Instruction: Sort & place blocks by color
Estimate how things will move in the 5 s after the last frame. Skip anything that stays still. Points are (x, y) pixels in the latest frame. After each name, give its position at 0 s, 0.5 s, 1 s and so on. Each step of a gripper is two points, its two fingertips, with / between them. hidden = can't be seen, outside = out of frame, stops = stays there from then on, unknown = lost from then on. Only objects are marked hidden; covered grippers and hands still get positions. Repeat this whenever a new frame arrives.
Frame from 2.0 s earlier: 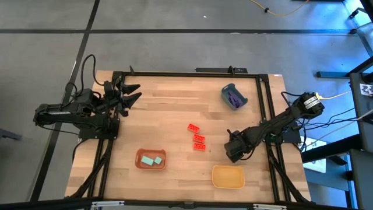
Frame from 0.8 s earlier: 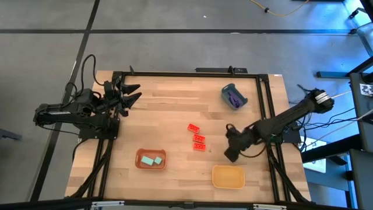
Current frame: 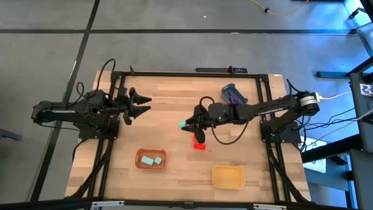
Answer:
mint green cube: (182, 124) (172, 142) (156, 153) (153, 154) (150, 155) stops
robot's right gripper: (182, 128)/(183, 124) (172, 145)/(173, 141) (156, 156)/(156, 152) (156, 158)/(157, 151) (178, 146)/(178, 138) (199, 129)/(200, 123) (199, 117)/(200, 109) (199, 117)/(200, 110) (192, 122)/(197, 117) (192, 132)/(196, 127) (191, 133)/(195, 127)

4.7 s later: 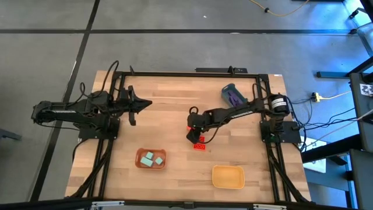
red toy brick: (193, 129) (193, 130) (200, 125) (210, 120) (211, 111) (212, 104) (212, 112) (214, 146) hidden hidden hidden
robot's right gripper: (191, 132)/(195, 127) (192, 133)/(196, 128) (194, 132)/(197, 129) (210, 124)/(213, 120) (210, 114)/(211, 110) (211, 110)/(211, 106) (211, 112)/(211, 109) (222, 163)/(222, 158) (229, 178)/(230, 173) (226, 178)/(227, 173) (227, 181)/(230, 172)

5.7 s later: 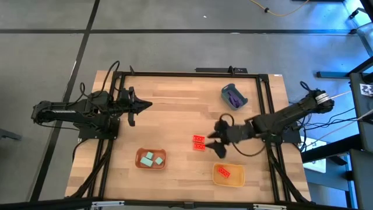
red toy brick: (199, 139) (199, 139) (199, 139) (199, 138) (199, 137) (200, 135) (201, 132) (205, 130) (205, 124) (198, 114) (200, 124)
robot's right gripper: (206, 147)/(209, 139) (194, 120)/(194, 111) (194, 122)/(194, 113) (198, 140)/(200, 131) (199, 141)/(201, 132) (200, 137)/(201, 130) (202, 133)/(202, 131) (204, 131)/(205, 128) (207, 132)/(207, 129) (197, 112)/(197, 109) (197, 111)/(197, 109)

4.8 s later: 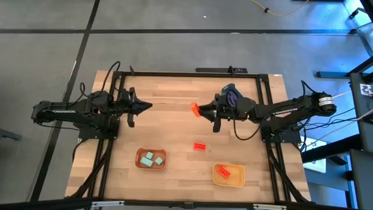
red toy brick: (223, 172) (223, 172) (224, 171) (224, 171) (224, 171) (223, 171) (223, 168) (222, 164) stops
red toy brick: (196, 110) (206, 145) (213, 164) (219, 170) (222, 175) (222, 176) (220, 173) stops
robot's left gripper: (152, 105)/(152, 105) (152, 105)/(152, 105) (152, 104)/(152, 104) (152, 104)/(152, 104) (152, 104)/(152, 104) (152, 104)/(152, 104) (152, 104)/(152, 104) (153, 102)/(153, 102) (167, 109)/(167, 109) (151, 99)/(151, 99) (148, 98)/(148, 98)
robot's right gripper: (197, 111)/(197, 108) (199, 130)/(198, 128) (227, 178)/(227, 175) (228, 176)/(229, 173) (224, 177)/(225, 173) (224, 179)/(226, 172) (221, 175)/(225, 165) (223, 169)/(228, 159) (208, 157)/(212, 146) (195, 142)/(196, 131) (199, 154)/(199, 143)

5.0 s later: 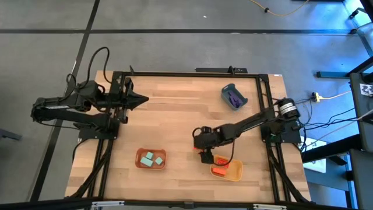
red toy brick: (199, 146) (199, 146) (202, 141) (207, 125) (206, 126) (204, 127) (207, 134) (217, 149) (226, 165) (232, 174) (233, 174)
robot's left gripper: (148, 98)/(148, 98) (148, 98)/(148, 98) (149, 99)/(149, 99) (150, 99)/(150, 99) (156, 107)/(156, 107) stops
robot's right gripper: (199, 154)/(199, 143) (199, 153)/(200, 143) (201, 143)/(202, 138) (205, 125)/(205, 121) (199, 109)/(200, 104) (199, 110)/(199, 106) (215, 156)/(215, 153) (235, 179)/(236, 175) (231, 178)/(233, 173) (230, 178)/(232, 170) (221, 155)/(223, 147)

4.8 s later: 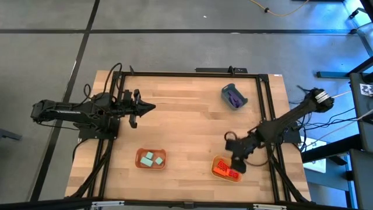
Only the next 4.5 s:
robot's left gripper: (155, 106)/(155, 106) (155, 106)/(155, 106) (155, 107)/(155, 107) (155, 106)/(155, 106) (134, 103)/(134, 103) (137, 111)/(137, 111) (143, 116)/(143, 116) stops
robot's right gripper: (231, 170)/(232, 161) (201, 122)/(201, 117) (200, 103)/(200, 103) (200, 106)/(200, 106) (200, 106)/(200, 106) (200, 106)/(200, 106) (200, 107)/(200, 107) (218, 113)/(218, 113) (231, 120)/(231, 120) (236, 114)/(236, 114)

